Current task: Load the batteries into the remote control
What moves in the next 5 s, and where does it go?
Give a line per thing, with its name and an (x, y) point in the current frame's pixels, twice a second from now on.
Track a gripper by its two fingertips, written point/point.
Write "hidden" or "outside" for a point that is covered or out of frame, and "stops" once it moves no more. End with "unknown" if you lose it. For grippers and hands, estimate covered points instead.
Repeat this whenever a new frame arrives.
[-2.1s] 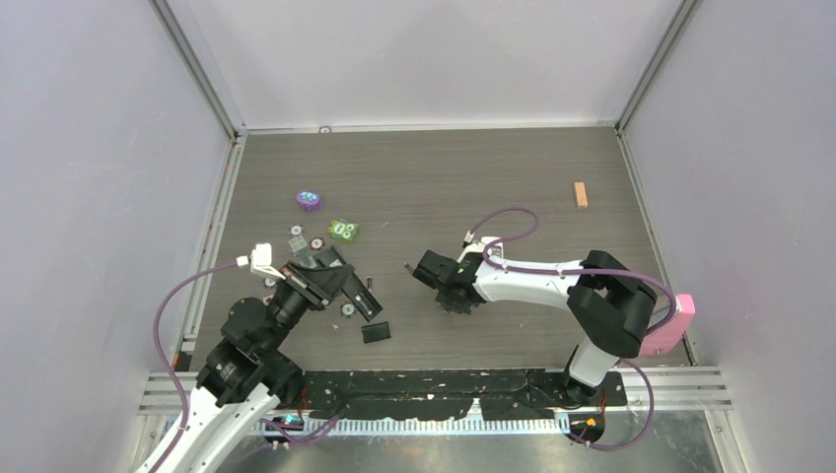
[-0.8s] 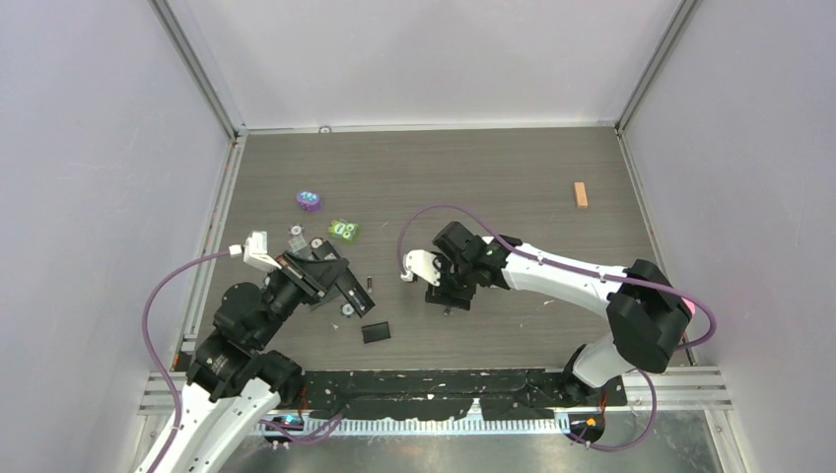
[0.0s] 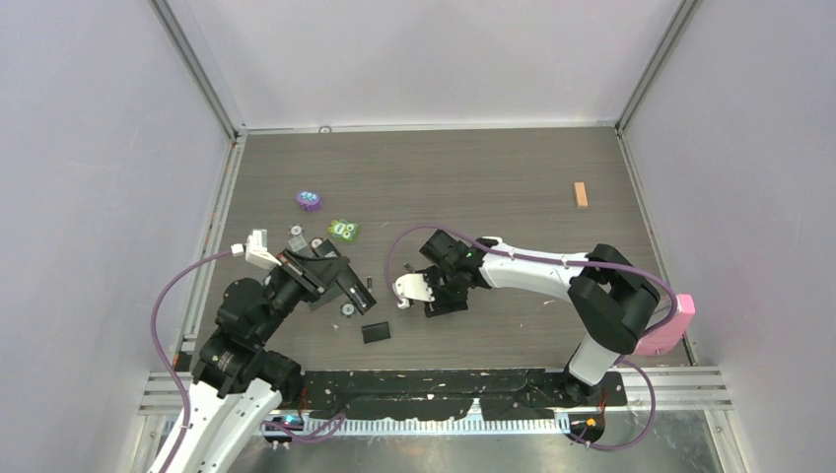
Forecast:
black remote control: (346, 277) (346, 277) (346, 277) (341, 274) (353, 275) (380, 276) (406, 275) stops
robot's left gripper: (343, 258)/(345, 257) (344, 258)/(346, 257) (343, 258)/(344, 256) (338, 257)/(340, 255) (348, 257)/(349, 256) (395, 261)/(397, 260) (408, 255)/(409, 254) stops
robot's right gripper: (447, 309)/(440, 288) (452, 315)/(444, 295) (448, 317)/(443, 301) (443, 307)/(443, 305) (431, 278)/(432, 276) (439, 284)/(441, 283) (449, 297)/(451, 297) (424, 299)/(425, 298) stops

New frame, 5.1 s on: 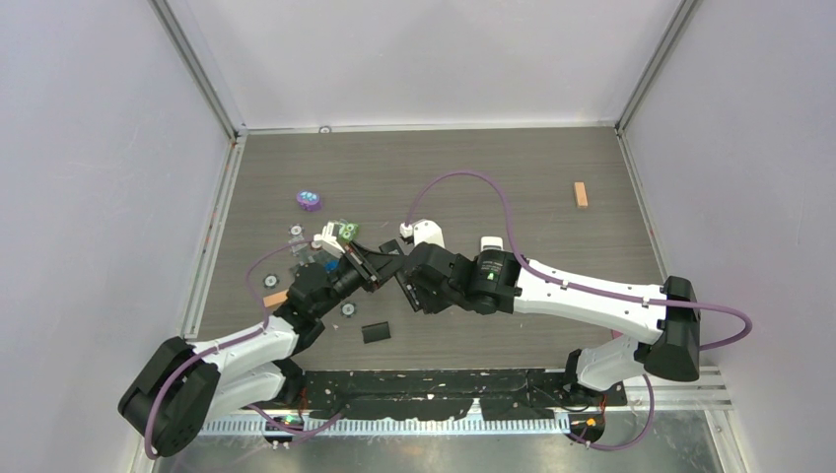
robot's right gripper: (420, 299)/(426, 295) (417, 290)/(440, 282) (428, 282)/(449, 278) (417, 283)/(437, 280) (414, 290)/(432, 288) (415, 291)/(432, 290) (409, 292)/(428, 290) (422, 289)/(438, 288) (423, 286)/(438, 286) (423, 285)/(440, 286) (416, 294)/(434, 291)

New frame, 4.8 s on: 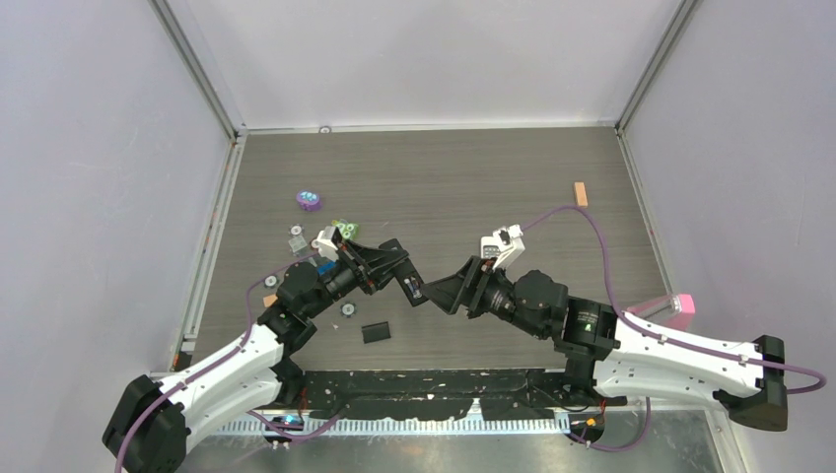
black remote control: (405, 272) (405, 273) (405, 274) (404, 274) (405, 274) (404, 271) (406, 273) (407, 272) (406, 277) (403, 284) (400, 288)
small dark battery: (413, 287) (413, 289) (413, 290) (412, 290) (412, 290) (413, 286) (415, 288) (417, 290) (412, 301) (409, 312) (407, 317)
robot's left gripper: (407, 255)/(406, 252) (407, 256)/(406, 253) (407, 257)/(406, 254) (407, 257)/(406, 254) (406, 258)/(405, 254) (406, 257)/(405, 253) (408, 255)/(407, 252) (408, 255)/(408, 252) (412, 257)/(412, 255) (410, 267)/(410, 267) (408, 269)/(408, 269)
robot's right gripper: (421, 288)/(439, 286) (417, 293)/(434, 290) (418, 288)/(436, 287) (417, 290)/(434, 288) (419, 296)/(434, 292) (423, 291)/(435, 291) (421, 288)/(427, 289) (422, 285)/(437, 289) (416, 297)/(433, 293) (399, 308)/(411, 299) (392, 309)/(393, 307)

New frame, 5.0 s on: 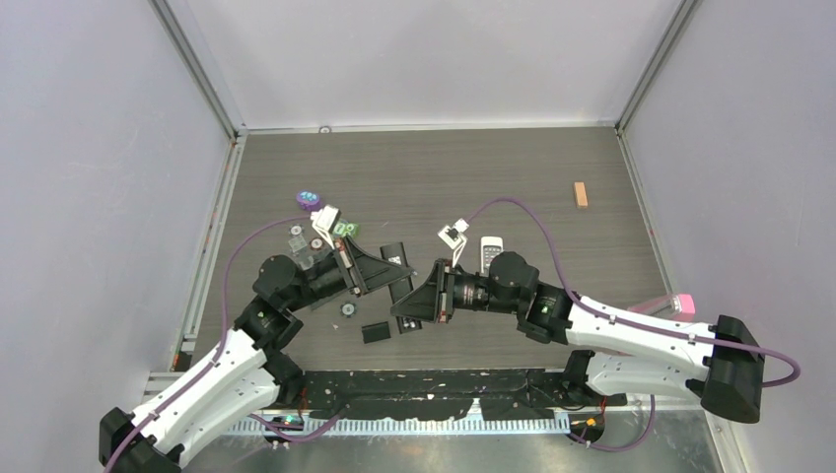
black remote control: (401, 287) (395, 295) (395, 298) (370, 262) (339, 222) (318, 199) (312, 193) (311, 196) (316, 207) (347, 237) (358, 255)
black battery cover: (376, 332) (376, 332) (376, 332) (376, 332) (376, 332) hidden hidden (389, 331) (395, 323) (402, 314) (392, 294)
small dark battery: (408, 316) (404, 321) (405, 324) (383, 282) (356, 237) (339, 209) (333, 202) (332, 206) (336, 220) (362, 256) (371, 275)
robot's left gripper: (408, 269)/(408, 269) (399, 275)/(399, 275) (397, 272)/(397, 272) (360, 238)/(360, 236) (329, 203)/(329, 200) (307, 183)/(306, 179) (301, 177)/(300, 174) (297, 176)/(296, 173) (301, 189)/(300, 185) (341, 217)/(342, 215) (358, 236)/(359, 234)
robot's right gripper: (393, 309)/(394, 307) (389, 318)/(390, 317) (385, 324)/(388, 318) (398, 303)/(411, 286) (398, 334)/(403, 322) (372, 342)/(373, 325) (375, 344)/(373, 322) (373, 328)/(373, 327) (390, 320)/(390, 319) (400, 313)/(401, 313) (390, 285)/(390, 285)

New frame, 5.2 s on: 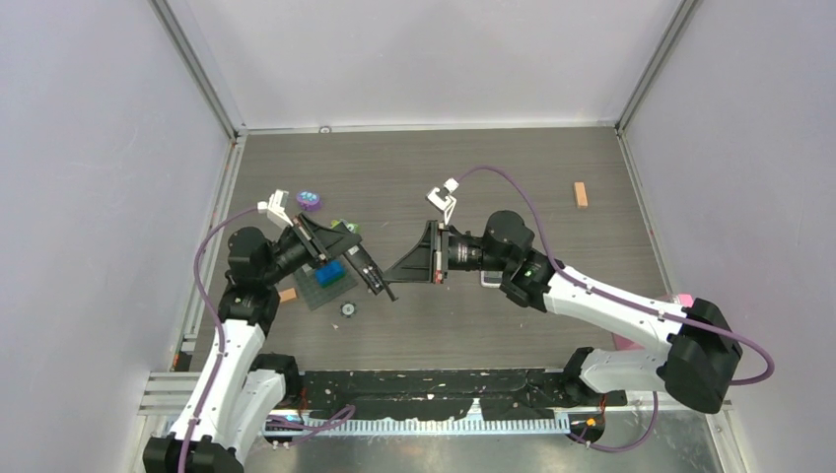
black remote control: (358, 259) (355, 263) (353, 265) (353, 267) (353, 267) (351, 266) (339, 257) (319, 251) (312, 249) (320, 251) (343, 254)
black battery cover: (387, 286) (394, 290) (395, 307) (392, 317) (391, 323) (375, 338) (375, 338) (374, 338) (373, 335) (375, 317) (388, 277)
small dark battery: (372, 278) (370, 282) (368, 285) (367, 286) (367, 286) (366, 286) (354, 274) (336, 263) (330, 259) (337, 261) (359, 265)
robot's left gripper: (357, 238)/(358, 236) (353, 241)/(355, 240) (350, 246)/(352, 244) (350, 247)/(352, 245) (350, 247)/(352, 246) (349, 248)/(352, 247) (330, 233)/(332, 231) (298, 232)/(300, 228) (290, 233)/(292, 229) (302, 234)/(304, 229) (348, 240)/(349, 236)
robot's right gripper: (385, 275)/(385, 275) (393, 280)/(393, 280) (397, 302)/(397, 303) (389, 307)/(390, 308) (392, 311)/(393, 312) (402, 312)/(404, 314) (373, 317)/(383, 308) (376, 330)/(381, 314) (374, 324)/(375, 315) (382, 311)/(382, 310) (419, 234)/(420, 233)

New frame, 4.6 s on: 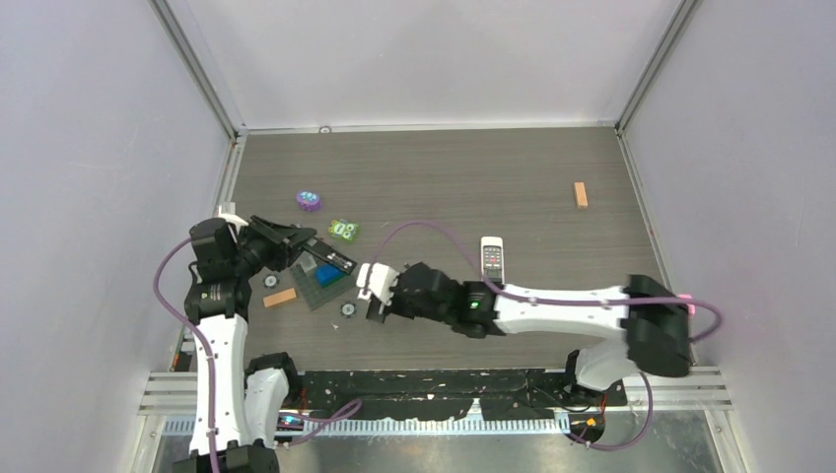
black remote control: (324, 252) (351, 255) (365, 254) (363, 251) (362, 248) (362, 248) (363, 250) (364, 252) (364, 250) (357, 255) (347, 261)
black battery cover: (376, 310) (392, 264) (399, 235) (396, 242) (395, 247) (393, 252) (390, 259) (388, 266) (422, 297) (451, 284) (451, 284)
small dark battery: (341, 263) (367, 267) (381, 265) (379, 260) (378, 255) (378, 256) hidden hidden (380, 259) (372, 265) (363, 275)
robot's left gripper: (312, 235)/(313, 231) (357, 238)/(357, 234) (358, 235)/(357, 230) (354, 234)/(352, 229) (353, 233)/(352, 228) (354, 232)/(352, 227) (360, 241)/(359, 236) (361, 239)/(360, 233) (360, 235)/(358, 229) (346, 235)/(346, 231) (336, 240)/(338, 237)
robot's right gripper: (383, 292)/(384, 291) (425, 224)/(426, 222) (413, 222)/(414, 221) (410, 229)/(410, 228) (406, 243)/(408, 241) (407, 252)/(408, 251) (398, 268)/(399, 267) (395, 286)/(396, 284) (391, 293)/(392, 291) (432, 255)/(445, 243) (451, 274)/(473, 263)

